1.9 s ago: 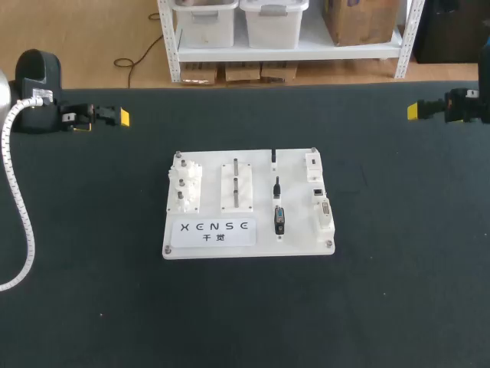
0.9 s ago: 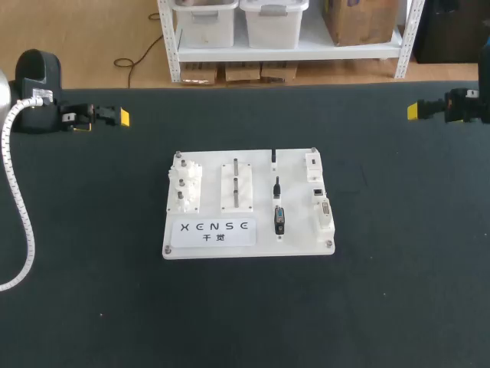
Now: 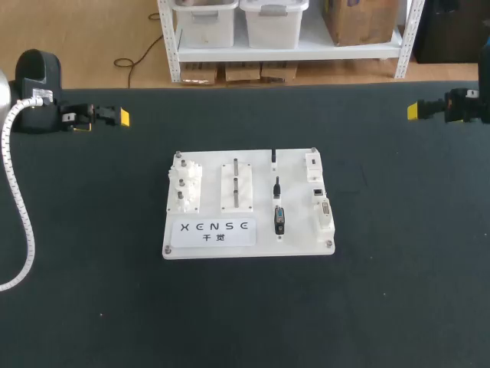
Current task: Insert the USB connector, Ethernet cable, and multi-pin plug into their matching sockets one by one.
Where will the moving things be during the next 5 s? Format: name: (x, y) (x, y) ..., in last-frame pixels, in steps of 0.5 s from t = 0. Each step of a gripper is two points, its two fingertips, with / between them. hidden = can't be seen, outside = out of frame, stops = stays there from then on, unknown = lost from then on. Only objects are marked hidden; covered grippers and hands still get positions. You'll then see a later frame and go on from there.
robot's right gripper: (411, 115)/(445, 117) (378, 104)/(414, 100) (304, 112)/(344, 103) (267, 144)/(309, 136) (254, 157)/(295, 149) (262, 160)/(289, 156) (267, 161)/(285, 159) (272, 159)/(285, 158) (274, 158)/(282, 158) (274, 158)/(279, 158) (272, 153)/(276, 153)

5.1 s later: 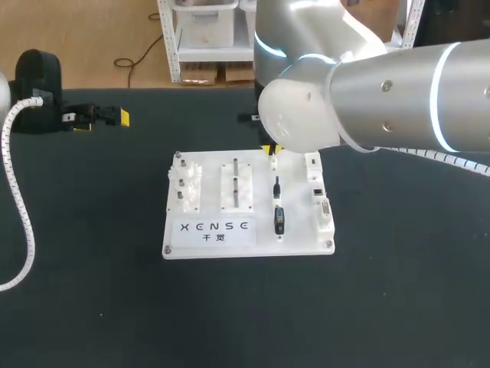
black USB connector: (272, 149) (288, 143) (315, 152) stops
robot's right gripper: (271, 152)/(275, 152) (285, 144)/(289, 144) (314, 153)/(319, 153) (320, 158)/(325, 158) (317, 157)/(321, 157) stops

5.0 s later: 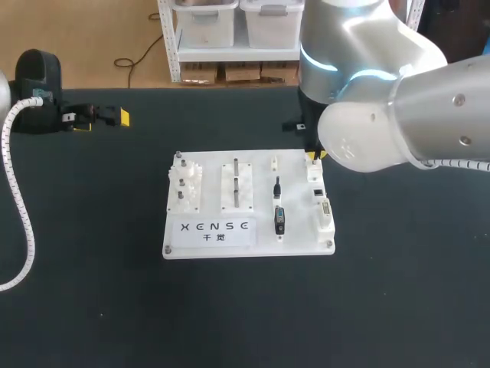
robot's right gripper: (316, 157)/(320, 156) (315, 155)/(319, 154) (316, 154)/(320, 154) (316, 157)/(320, 156) (315, 158)/(320, 157) (318, 160)/(322, 160) (318, 160)/(322, 160) (316, 158)/(321, 157) (315, 160)/(320, 159) (317, 163)/(321, 162) (312, 162)/(333, 158)

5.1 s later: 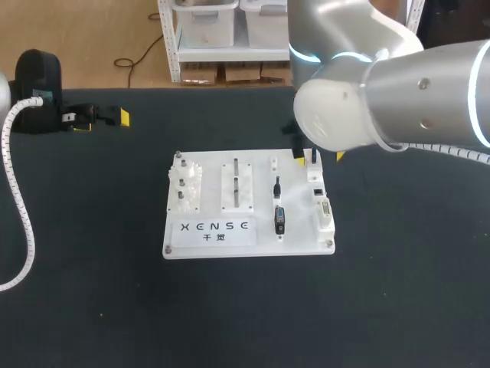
black Ethernet plug: (277, 188) (277, 188) (277, 188) (277, 188) (277, 188) (277, 188) (277, 186) (278, 181) (290, 170) (317, 174) (320, 180)
robot's right gripper: (308, 163)/(335, 158) (287, 161)/(330, 152) (270, 176)/(313, 165) (265, 195)/(308, 184) (267, 200)/(304, 190) (275, 195)/(293, 190) (276, 192)/(287, 189) (275, 187)/(282, 185) (285, 173)/(292, 171) (315, 178)/(322, 177) (319, 184)/(327, 183)

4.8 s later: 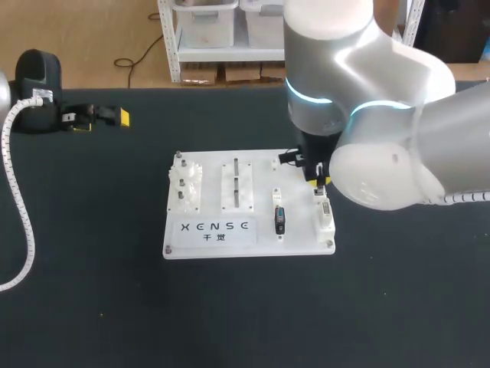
robot's right gripper: (318, 183)/(325, 181) (316, 184)/(323, 182) (316, 185)/(323, 184) (320, 188)/(327, 187) (321, 188)/(328, 188) (318, 186)/(325, 185) (318, 186)/(325, 185) (296, 171)/(334, 165) (273, 181)/(320, 170) (267, 186)/(314, 174) (266, 187)/(313, 176)

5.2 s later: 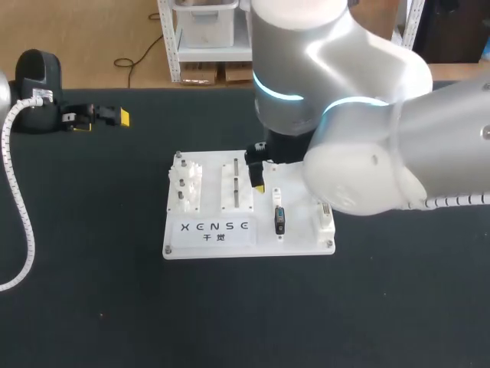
black and blue multi-pin plug: (279, 221) (279, 221) (279, 221) (279, 221) (280, 220) (281, 219) (282, 213) (290, 207) (301, 206) (311, 204) (322, 202)
robot's right gripper: (266, 189)/(313, 179) (261, 207)/(309, 202) (258, 218)/(307, 214) (266, 219)/(298, 217) (278, 223)/(295, 223) (280, 223)/(289, 222) (280, 216)/(289, 215) (289, 209)/(299, 208) (312, 198)/(321, 197) (321, 202)/(330, 201) (325, 203)/(335, 203)

